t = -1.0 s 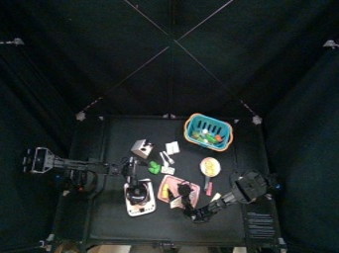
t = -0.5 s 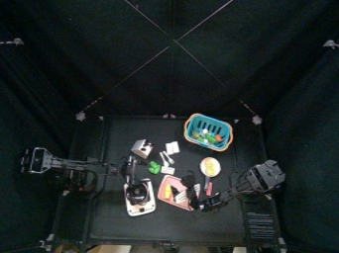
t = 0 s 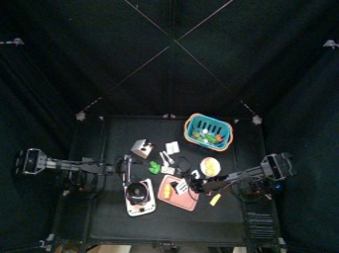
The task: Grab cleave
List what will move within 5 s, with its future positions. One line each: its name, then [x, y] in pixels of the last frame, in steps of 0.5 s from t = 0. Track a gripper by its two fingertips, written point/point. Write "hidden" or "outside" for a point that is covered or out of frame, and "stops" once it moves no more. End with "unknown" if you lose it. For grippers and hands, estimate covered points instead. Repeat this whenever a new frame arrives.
robot's left gripper: [147, 166]/[146, 179] [139, 161]/[139, 174] [136, 153]/[138, 166] [128, 146]/[132, 157] stops
robot's right gripper: [170, 184]/[179, 177] [167, 166]/[174, 157] [154, 159]/[161, 149] [143, 160]/[149, 149] [140, 157]/[146, 147] [141, 154]/[146, 146] [140, 152]/[145, 144] [142, 150]/[144, 146] [143, 149]/[145, 145] [142, 150]/[144, 147] [144, 153]/[146, 150]

